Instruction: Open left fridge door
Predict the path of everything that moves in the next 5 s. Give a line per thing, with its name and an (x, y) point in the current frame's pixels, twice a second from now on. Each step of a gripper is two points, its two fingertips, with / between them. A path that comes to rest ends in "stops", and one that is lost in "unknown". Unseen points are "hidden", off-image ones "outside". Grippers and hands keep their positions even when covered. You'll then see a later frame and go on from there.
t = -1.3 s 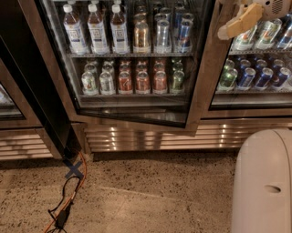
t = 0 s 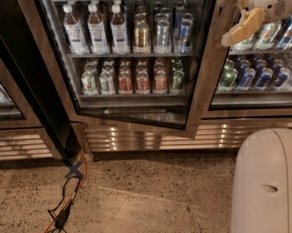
steel-framed glass fridge door: (131, 61) (131, 61) (131, 61) (131, 60) (131, 60) (133, 63) (134, 66) (134, 69) (135, 70) stops
robot gripper: (224, 42)/(225, 10) (224, 39)/(227, 9) (223, 35)/(228, 8) (227, 38)/(232, 17) (232, 41)/(236, 26) (226, 57)/(230, 46) (220, 73)/(224, 66) (222, 74)/(225, 70) (229, 79)/(232, 76) (235, 83)/(237, 81) (231, 82)/(234, 80)

